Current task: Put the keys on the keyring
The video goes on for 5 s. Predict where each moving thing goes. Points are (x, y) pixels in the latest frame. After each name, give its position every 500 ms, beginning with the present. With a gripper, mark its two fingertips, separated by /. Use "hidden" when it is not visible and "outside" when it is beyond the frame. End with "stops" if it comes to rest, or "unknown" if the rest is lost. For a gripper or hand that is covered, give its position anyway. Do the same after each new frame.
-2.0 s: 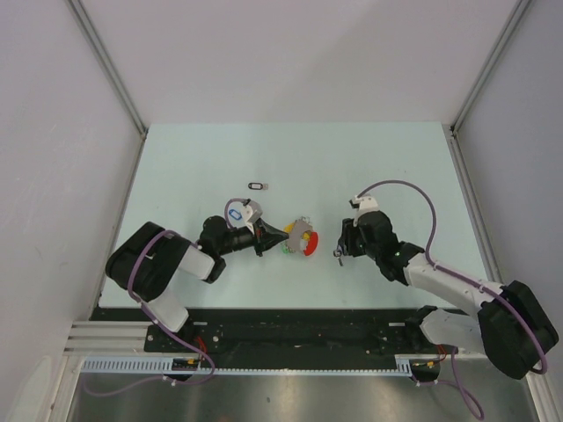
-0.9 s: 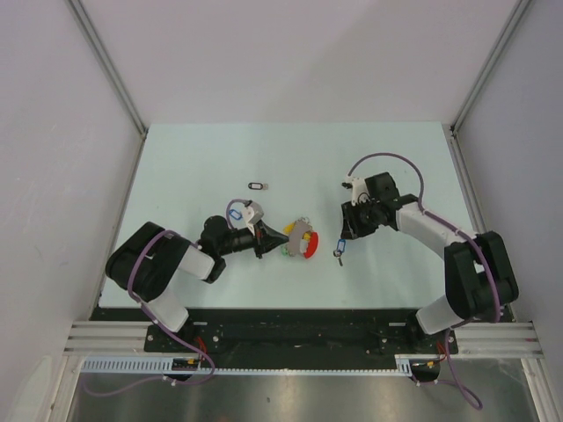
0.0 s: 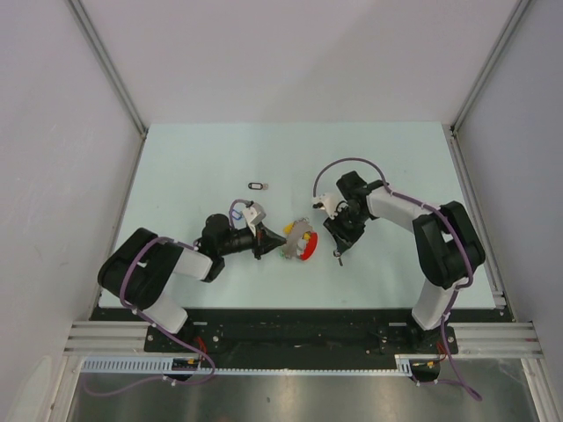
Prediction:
red-handled metal keyring with tags: (300, 240) (300, 240) (300, 240) (300, 240) (300, 239) (299, 238) (300, 238) (299, 243) (299, 249) stops
key with blue tag: (340, 251) (339, 251) (338, 252) (337, 252) (336, 245) (339, 248) (335, 241) (317, 243) (307, 249) (304, 255) (301, 259)
robot's left gripper: (286, 240)/(286, 240) (286, 239)/(286, 239) (286, 239)/(286, 239) (286, 240)/(286, 240) (286, 240)/(286, 240) (287, 235)/(287, 235) (289, 231)/(289, 231) (291, 241)/(291, 241) (288, 260)/(288, 260) stops
robot's right gripper: (341, 251)/(345, 246) (340, 251)/(342, 248) (336, 248)/(338, 245) (338, 250)/(338, 250) (337, 241)/(337, 241) (338, 241)/(338, 241) (340, 227)/(340, 227) (312, 234)/(312, 234) (305, 243)/(305, 243) (301, 249)/(301, 249) (298, 254)/(298, 254)

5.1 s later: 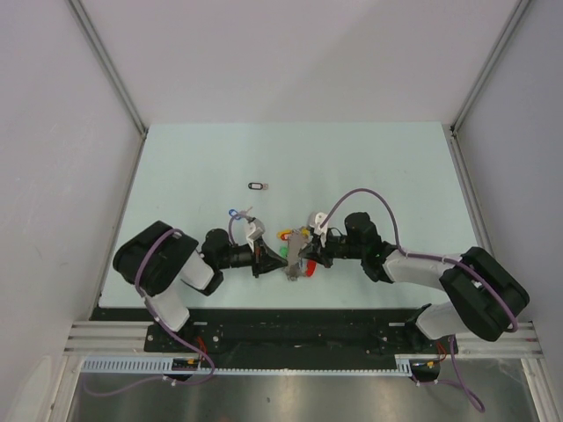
key with blue tag: (301, 259) (307, 251) (310, 249) (310, 249) (311, 248) (336, 251) (344, 247) (348, 241) (347, 240) hidden (347, 240)
robot's left gripper: (288, 262)/(288, 262) (286, 265)/(286, 265) (289, 261)/(289, 262) (282, 244)/(288, 253) (279, 238)/(292, 252) (252, 214)/(277, 231) (223, 211)/(251, 227) (215, 210)/(244, 225) (208, 208)/(237, 222) (200, 207)/(231, 218) (197, 206)/(229, 217)
robot's right gripper: (299, 253)/(299, 253) (305, 246)/(305, 246) (307, 244)/(307, 244) (308, 242)/(308, 242) (310, 241)/(310, 241) (338, 239)/(338, 239) (353, 255)/(353, 255) (348, 231)/(348, 231) (329, 225)/(339, 222) (291, 271)/(296, 266) (289, 280)/(294, 275)

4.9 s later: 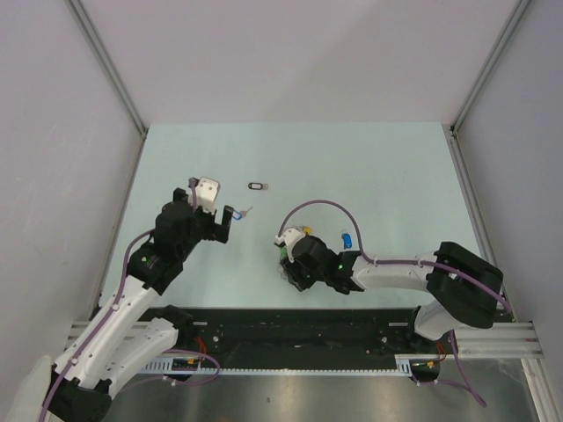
red-handled metal keyring with tags: (298, 253) (298, 253) (298, 253) (294, 257) (295, 256) (295, 256) (295, 256) (295, 254) (289, 242) (300, 234) (294, 241)
robot's left gripper: (198, 206)/(229, 217) (197, 206)/(228, 216) (197, 206)/(228, 216) (197, 206)/(228, 217) (197, 206)/(228, 216) (197, 206)/(228, 217) (199, 206)/(230, 217) (200, 207)/(231, 218) (217, 202)/(245, 219) (241, 203)/(262, 227) (261, 198)/(274, 222)
robot's right gripper: (290, 280)/(295, 274) (287, 279)/(291, 274) (294, 278)/(294, 278) (289, 285)/(289, 285) (297, 277)/(299, 273) (294, 276)/(297, 271) (293, 278)/(295, 275) (294, 276)/(294, 276) (291, 241)/(291, 241) (302, 219)/(302, 219) (297, 214)/(297, 214)

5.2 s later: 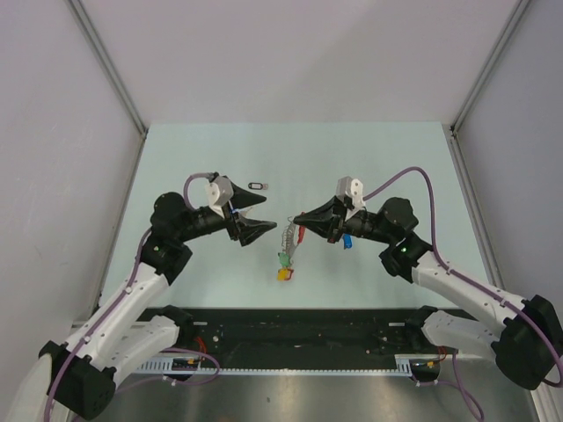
red-handled metal keyring with tags: (290, 244) (291, 239) (292, 248) (291, 243) (291, 246) (288, 240) (279, 233) (275, 233) stops
robot's left gripper: (267, 200)/(276, 223) (281, 215)/(284, 231) (289, 226)/(290, 229) (290, 224)/(290, 227) (292, 227)/(292, 227) (288, 222)/(288, 222) (277, 216)/(277, 216) (272, 217)/(272, 217) stops
robot's right gripper: (294, 218)/(294, 218) (292, 224)/(292, 224) (292, 223)/(292, 223) (291, 224)/(291, 224) (291, 224)/(291, 224) (308, 216)/(320, 191) (324, 209)/(348, 200) (349, 218)/(361, 219) (349, 220)/(354, 220) (345, 225)/(349, 225) (344, 228)/(347, 229)

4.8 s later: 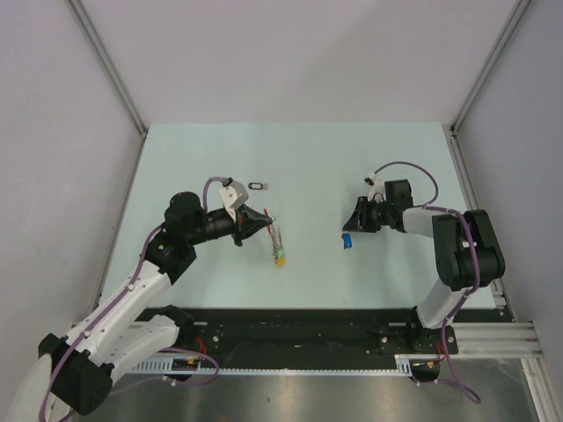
red-handled metal keyring with tags: (274, 236) (273, 237) (274, 237) (275, 236) (275, 239) (281, 247) (283, 250) stops
key with blue tag: (347, 240) (347, 240) (347, 241) (344, 238) (323, 225) (305, 228) (299, 233) (296, 238) stops
robot's left gripper: (272, 220)/(272, 220) (272, 220)/(272, 220) (272, 220)/(272, 220) (272, 220)/(272, 220) (273, 223)/(273, 223) (280, 231)/(280, 231) (283, 235)/(283, 235) stops
robot's right gripper: (344, 228)/(348, 228) (344, 229)/(346, 229) (345, 231)/(346, 231) (343, 232)/(343, 232) (322, 216)/(322, 216) (303, 220)/(303, 220) (298, 230)/(298, 230) (293, 235)/(293, 235) stops

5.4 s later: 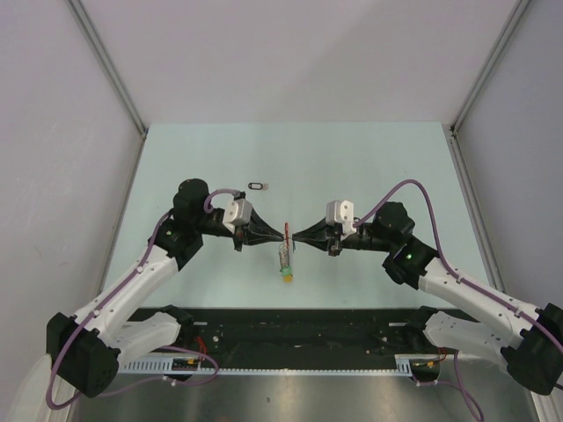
robot's right gripper: (292, 236)/(292, 236) (291, 236)/(291, 236) (289, 238)/(289, 238) (286, 238)/(286, 238) (285, 238)/(285, 238) (282, 238)/(282, 238) (281, 236)/(281, 236) (285, 238)/(287, 228) (292, 238)/(294, 227) (287, 237)/(288, 233) (290, 236)/(290, 236)

